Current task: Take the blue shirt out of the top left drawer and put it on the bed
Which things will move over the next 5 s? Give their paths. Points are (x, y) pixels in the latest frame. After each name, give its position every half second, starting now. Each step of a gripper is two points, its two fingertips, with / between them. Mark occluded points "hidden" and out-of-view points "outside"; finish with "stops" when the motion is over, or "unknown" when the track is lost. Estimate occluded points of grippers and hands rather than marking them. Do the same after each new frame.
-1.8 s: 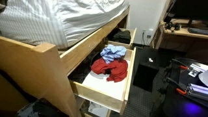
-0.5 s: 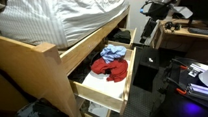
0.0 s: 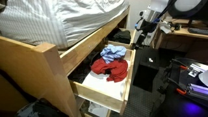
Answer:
blue shirt: (112, 53) (112, 53) (112, 53) (112, 53) (112, 53) (112, 53) (112, 53) (112, 54) (112, 54) (114, 53) (117, 46)
gripper: (138, 44)/(135, 49) (137, 45)/(132, 50) (135, 55)/(131, 58) (128, 53)/(122, 57) (128, 52)/(121, 55) (123, 47)/(116, 50) (117, 49)/(111, 51) (118, 52)/(112, 53) (116, 54)/(113, 55) (119, 49)/(119, 49) (122, 29)/(122, 29)

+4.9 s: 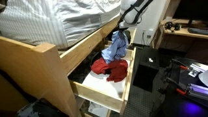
blue shirt: (116, 47) (120, 34) (124, 20) (123, 13) (120, 7) (117, 4) (122, 5) (121, 4) (120, 4) (113, 1) (105, 0)
gripper: (122, 32)/(122, 32) (125, 9)/(125, 9) outside outside outside outside outside outside outside outside outside

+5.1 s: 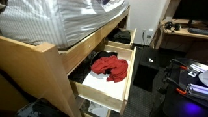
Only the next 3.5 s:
blue shirt: (104, 0) (97, 0) (96, 1) (96, 2) stops

